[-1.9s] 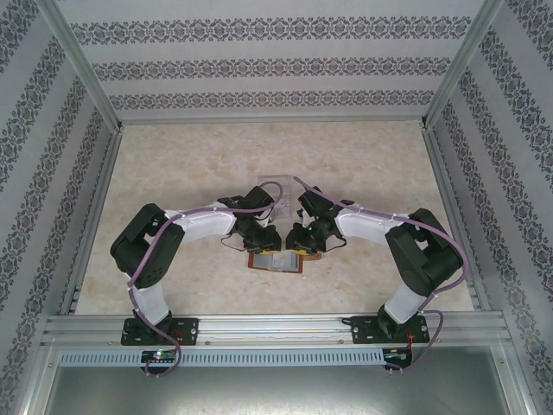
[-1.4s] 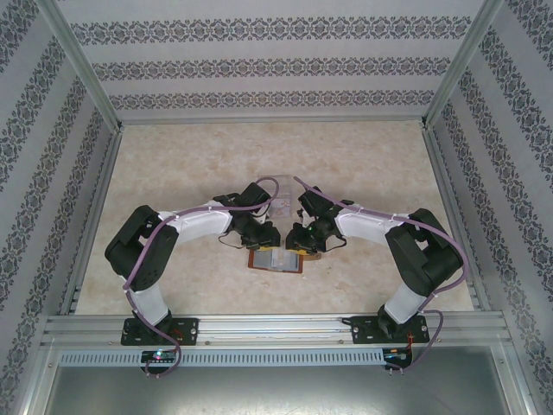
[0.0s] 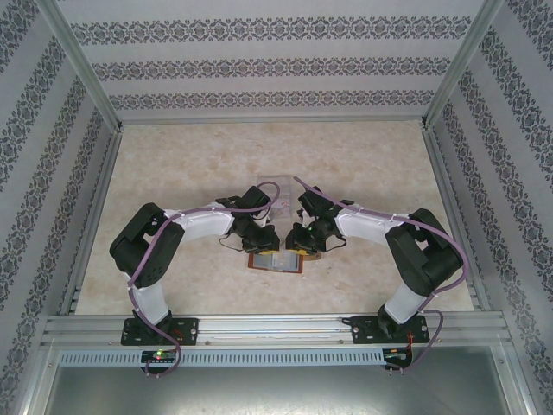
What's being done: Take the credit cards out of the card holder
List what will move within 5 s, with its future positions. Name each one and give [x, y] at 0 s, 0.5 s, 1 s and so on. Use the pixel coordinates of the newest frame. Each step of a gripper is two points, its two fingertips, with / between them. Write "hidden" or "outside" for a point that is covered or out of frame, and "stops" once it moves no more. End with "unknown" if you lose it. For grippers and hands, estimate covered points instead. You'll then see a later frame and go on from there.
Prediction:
white patterned credit card: [282, 256] [279, 255] [271, 253] [268, 253] [269, 253] [270, 253] [270, 252] [268, 248] [267, 239] [265, 222] [270, 205]
robot's left gripper: [275, 253]/[279, 252] [273, 252]/[275, 251] [265, 250]/[267, 250] [260, 250]/[261, 250] [266, 249]/[268, 249] [269, 248]/[270, 248] [268, 247]/[268, 247] [267, 243]/[267, 243] [268, 231]/[268, 231] [268, 217]/[268, 217] [272, 203]/[272, 203]
robot's right gripper: [287, 249]/[294, 252] [287, 249]/[294, 252] [287, 249]/[294, 252] [287, 249]/[294, 252] [287, 249]/[294, 252] [287, 249]/[294, 252] [287, 250]/[295, 252] [287, 250]/[295, 252] [289, 250]/[297, 253] [291, 248]/[299, 250] [301, 238]/[309, 241]

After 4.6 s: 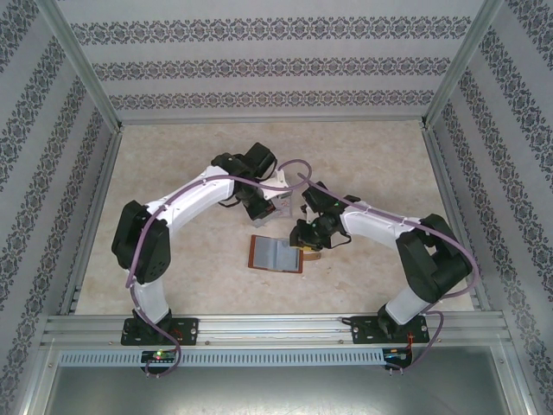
white patterned credit card: [265, 218] [270, 203] [273, 192] stops
robot's left gripper: [268, 214]/[268, 214] [272, 200]/[272, 200] [276, 186]/[276, 186] [276, 188]/[276, 188] [274, 194]/[274, 194] [276, 193]/[276, 198] [275, 180]/[276, 187] [270, 176]/[271, 183] [271, 179]/[272, 187] [272, 179]/[274, 188] [270, 174]/[273, 181]
robot's right gripper: [292, 245]/[300, 247] [304, 238]/[312, 240] [316, 236]/[324, 240] stops

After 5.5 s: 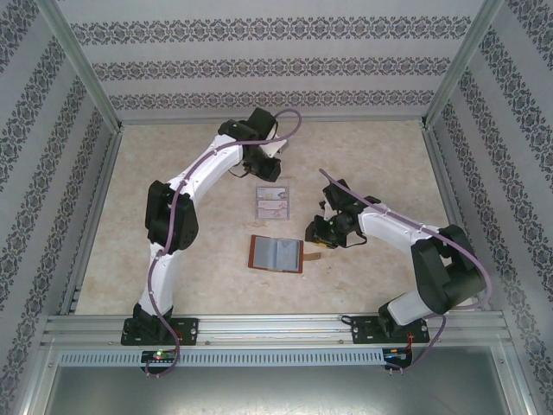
robot's left gripper: [272, 177]/[276, 178] [272, 191]/[275, 191] [281, 222]/[284, 222] [292, 239]/[296, 239] [286, 252]/[288, 252] [282, 252]/[283, 252] [280, 253]/[280, 253] [280, 253]/[280, 253] [280, 253]/[280, 253] [282, 252]/[282, 252] [274, 231]/[274, 231]
robot's right gripper: [306, 240]/[314, 243] [298, 246]/[306, 249] [299, 252]/[307, 254] [303, 255]/[311, 257] [303, 255]/[311, 257] [303, 255]/[311, 257] [297, 252]/[304, 254] [287, 251]/[294, 253] [285, 251]/[292, 253] [283, 250]/[290, 253] [280, 248]/[286, 250]

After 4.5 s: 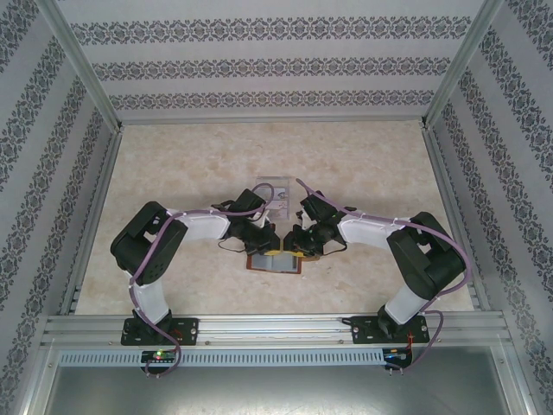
brown leather card holder: [274, 255] [274, 255] [274, 255] [273, 255] [277, 256] [292, 262] [299, 265] [293, 261] [289, 259] stops
white patterned credit card: hidden hidden hidden hidden [290, 259] [301, 264] [308, 266] [301, 263] [297, 260] stops
robot's left gripper: [282, 252]/[282, 252] [274, 232]/[274, 232] [260, 226]/[260, 226] [252, 226]/[252, 226] [254, 227]/[254, 227] [272, 231]/[272, 231] [271, 233]/[271, 233] [244, 225]/[245, 225] [259, 233]/[260, 232] [285, 248]/[286, 247] [290, 251]/[292, 250]
robot's right gripper: [283, 250]/[290, 253] [280, 248]/[287, 251] [261, 243]/[272, 247] [247, 246]/[263, 251] [247, 246]/[263, 251] [266, 249]/[283, 254] [276, 244]/[291, 250] [266, 245]/[281, 250] [270, 233]/[284, 238] [296, 251]/[306, 254] [296, 252]/[305, 254]

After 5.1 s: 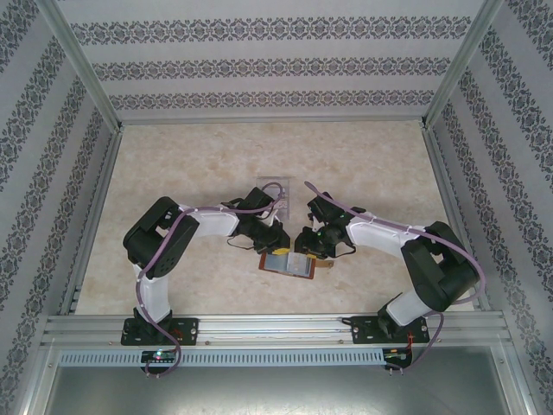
white patterned credit card: [297, 260] [297, 260] [297, 260] [293, 259] [288, 256] [284, 253] [281, 255] [280, 256] [282, 257] stops
robot's left gripper: [290, 252]/[292, 251] [293, 251]/[296, 250] [292, 251]/[293, 251] [288, 250]/[288, 249] [280, 247]/[280, 247] [280, 244]/[282, 244] [280, 252]/[284, 251] [271, 252]/[275, 251] stops
robot's right gripper: [296, 252]/[305, 254] [296, 251]/[305, 254] [297, 251]/[305, 254] [297, 251]/[308, 254] [297, 251]/[308, 254] [297, 250]/[308, 254] [297, 250]/[308, 254] [279, 246]/[288, 248] [277, 249]/[287, 251] [279, 248]/[291, 250] [282, 250]/[294, 253]

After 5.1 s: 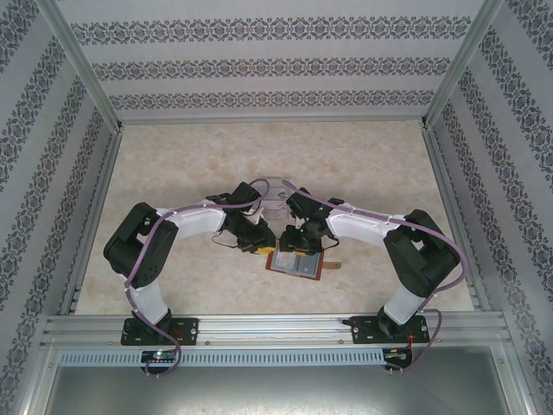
brown leather card holder: [296, 260] [296, 260] [297, 260] [299, 260] [302, 261] [304, 261] [307, 259] stops
robot's left gripper: [272, 251]/[276, 250] [274, 252]/[279, 250] [276, 254]/[281, 252] [279, 254]/[282, 252] [284, 254]/[286, 252] [285, 254]/[288, 252] [288, 254]/[289, 253] [287, 241]/[287, 241] [286, 249]/[288, 249] [291, 253]/[294, 253] [295, 255]/[298, 254]
robot's right gripper: [283, 251]/[295, 253] [283, 252]/[295, 254] [283, 252]/[295, 254] [285, 253]/[296, 254] [291, 254]/[295, 254] [294, 255]/[295, 255] [294, 254]/[296, 254] [301, 242]/[306, 243] [308, 247]/[313, 248] stops

